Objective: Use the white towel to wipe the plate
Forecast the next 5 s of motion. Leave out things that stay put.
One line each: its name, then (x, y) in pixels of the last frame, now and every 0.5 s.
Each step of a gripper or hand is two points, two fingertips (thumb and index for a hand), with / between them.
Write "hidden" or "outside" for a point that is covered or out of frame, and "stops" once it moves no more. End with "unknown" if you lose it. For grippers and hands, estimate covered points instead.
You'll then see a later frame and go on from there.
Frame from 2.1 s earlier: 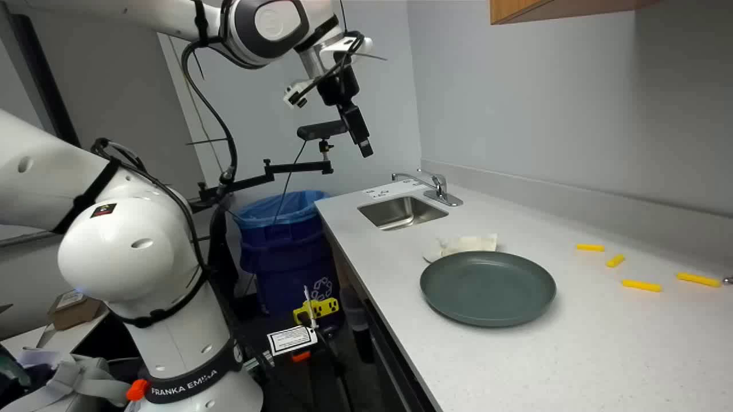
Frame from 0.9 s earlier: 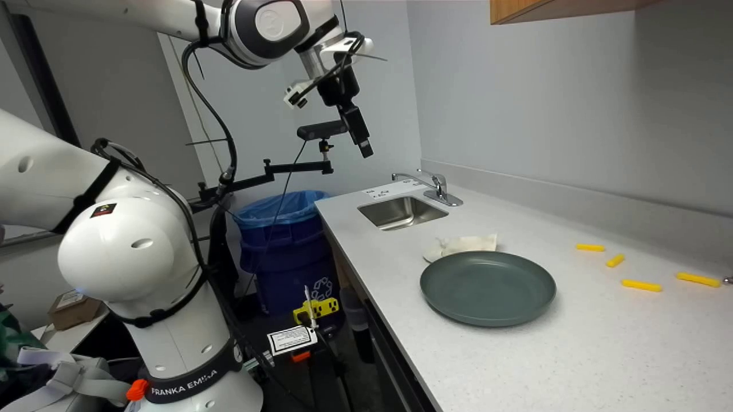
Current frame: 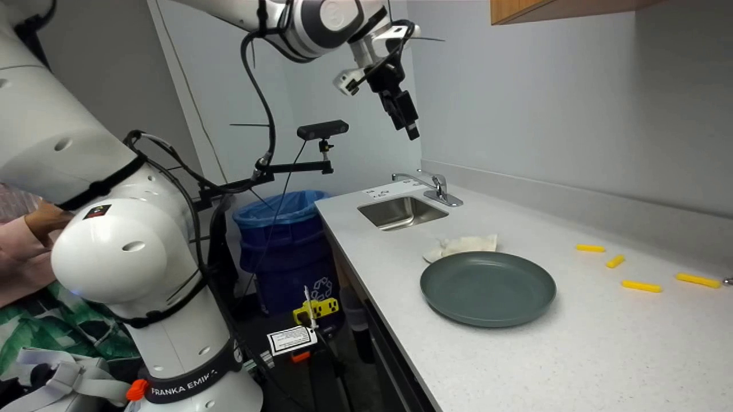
white towel: (463, 247) (463, 247) (463, 247) (463, 247) (463, 247) (463, 247) (463, 247) (463, 248) (466, 246) (468, 237) (470, 228)
gripper: (416, 137)/(403, 128) (439, 139)/(424, 131) (452, 159)/(437, 152) (463, 203)/(446, 194) (466, 210)/(449, 201) (467, 226)/(451, 216) (472, 247)/(455, 236) (471, 258)/(454, 246) (473, 261)/(462, 253) (463, 251)/(461, 249) (460, 231)/(457, 229)

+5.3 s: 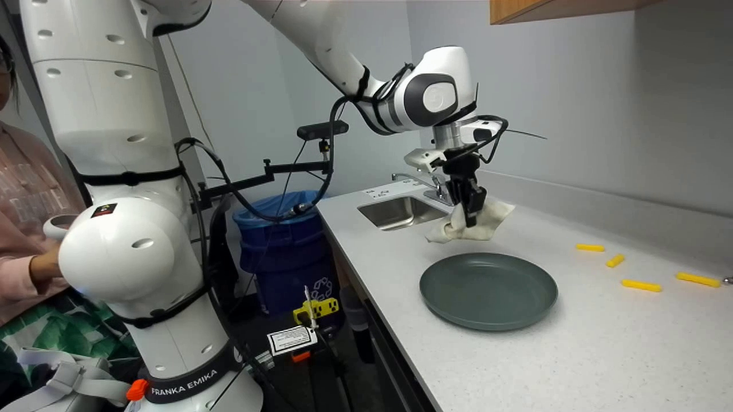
white towel: (472, 222) (504, 239) (502, 263) (477, 260) (468, 264) (467, 273) (472, 271) (477, 269) (490, 270) (524, 277) (513, 270)
operator's hand: (69, 243)/(82, 252) (78, 282)/(89, 294) outside outside (73, 254)/(87, 266) (73, 261)/(87, 273) (74, 263)/(88, 275) (75, 264)/(89, 277) (76, 265)/(89, 278) outside outside
gripper: (472, 226)/(470, 224) (504, 244)/(502, 242) (504, 269)/(502, 267) (477, 261)/(475, 259) (467, 268)/(465, 266) (471, 280)/(469, 278) (501, 276)/(498, 274) (492, 266)/(489, 264) (486, 277)/(484, 276) (525, 291)/(522, 290) (527, 271)/(525, 270)

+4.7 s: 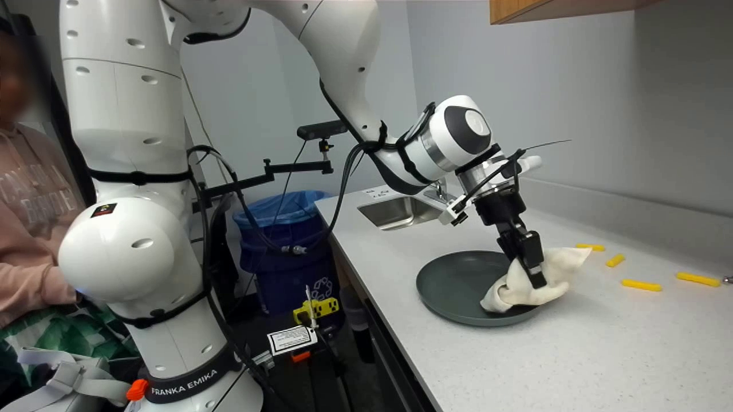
white towel: (535, 279) (502, 265) (503, 268) (507, 273) (511, 277) (476, 264) (468, 269) (513, 280) (502, 274) (474, 261) (482, 264)
gripper: (540, 286)/(537, 285) (505, 268)/(503, 267) (474, 273)/(472, 271) (502, 289)/(500, 287) (514, 283)/(512, 281) (477, 267)/(475, 265) (466, 276)/(464, 274) (516, 286)/(514, 285) (512, 280)/(511, 279) (471, 260)/(469, 259) (476, 257)/(474, 255)

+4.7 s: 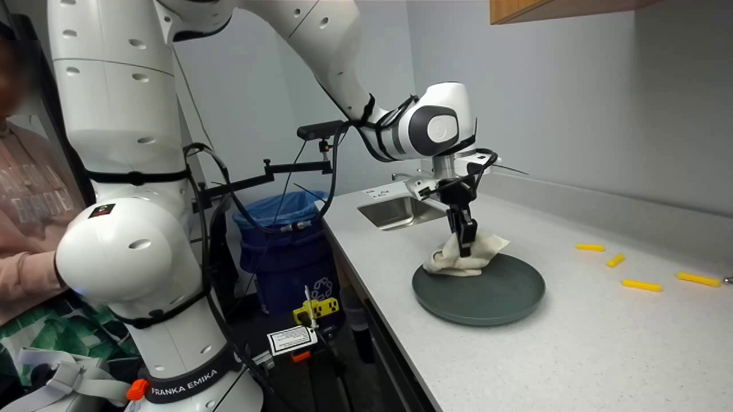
white towel: (464, 255) (491, 268) (514, 280) (497, 283) (456, 274) (456, 248) (455, 219) (445, 211) (440, 216) (447, 228) (454, 240)
operator's hand: outside outside (68, 266)/(82, 279) (80, 260)/(93, 272) outside outside outside outside outside outside (23, 168)/(48, 175)
gripper: (466, 256)/(465, 254) (490, 264)/(488, 263) (520, 286)/(518, 285) (499, 291)/(497, 290) (455, 279)/(454, 277) (454, 250)/(452, 248) (458, 220)/(456, 219) (440, 211)/(437, 209) (440, 212)/(429, 206) (449, 208)/(429, 197) (450, 202)/(429, 192)

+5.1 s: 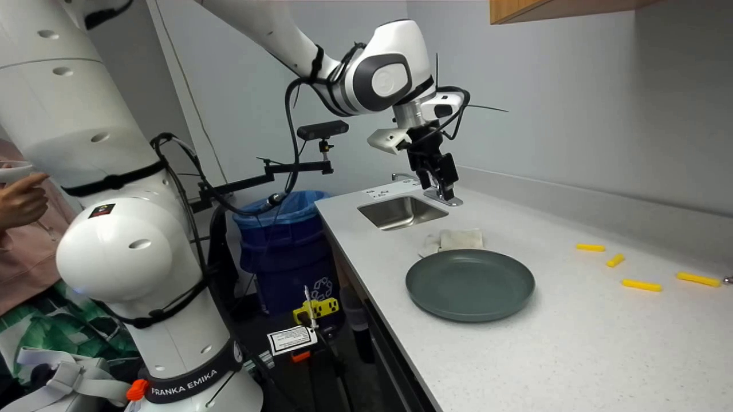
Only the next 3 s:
operator's hand: (23, 168)/(48, 175) (20, 172)/(44, 179) (18, 175)/(40, 183) (16, 177)/(37, 185) outside outside outside
gripper: (449, 198)/(428, 189) (445, 185)/(424, 177) (447, 178)/(425, 170) stops

